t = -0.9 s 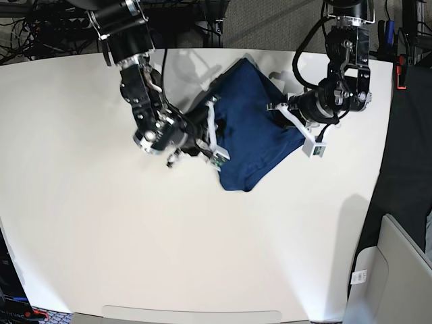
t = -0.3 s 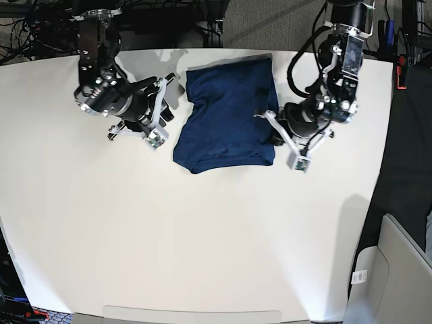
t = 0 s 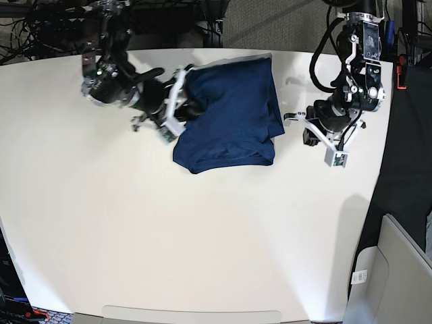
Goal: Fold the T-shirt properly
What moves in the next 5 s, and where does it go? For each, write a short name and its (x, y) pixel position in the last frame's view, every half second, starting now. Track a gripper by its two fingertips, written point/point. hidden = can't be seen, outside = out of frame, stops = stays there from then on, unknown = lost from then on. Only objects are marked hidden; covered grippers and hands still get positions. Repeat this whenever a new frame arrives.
dark blue T-shirt: (229, 114) (230, 114) (240, 126) (173, 153) (128, 174) (128, 174) (129, 175) (130, 178) (131, 180) stops
robot's left gripper: (306, 141)/(305, 141) (309, 130)/(308, 130) (335, 137)/(334, 137) (335, 137)/(334, 137) (334, 137)/(334, 137) (334, 136)/(333, 136) (333, 130)/(332, 130) (338, 130)/(337, 130) (342, 130)/(342, 130) (363, 99)/(362, 99) (369, 50)/(369, 50)
robot's right gripper: (197, 106)/(192, 111) (235, 98)/(231, 104) (233, 117)/(229, 121) (171, 147)/(166, 151) (132, 183)/(127, 187) (141, 125)/(136, 129) (108, 141)/(103, 145) (113, 149)/(107, 152) (109, 166)/(104, 169) (108, 117)/(102, 119) (87, 35)/(81, 36)

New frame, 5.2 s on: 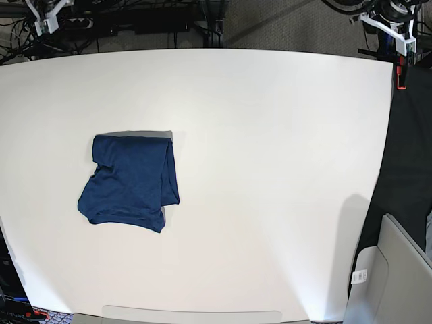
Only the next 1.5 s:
robot's left gripper: (367, 27)/(366, 27) outside outside outside
robot's right gripper: (80, 1)/(74, 2) outside outside (179, 12)/(174, 13)

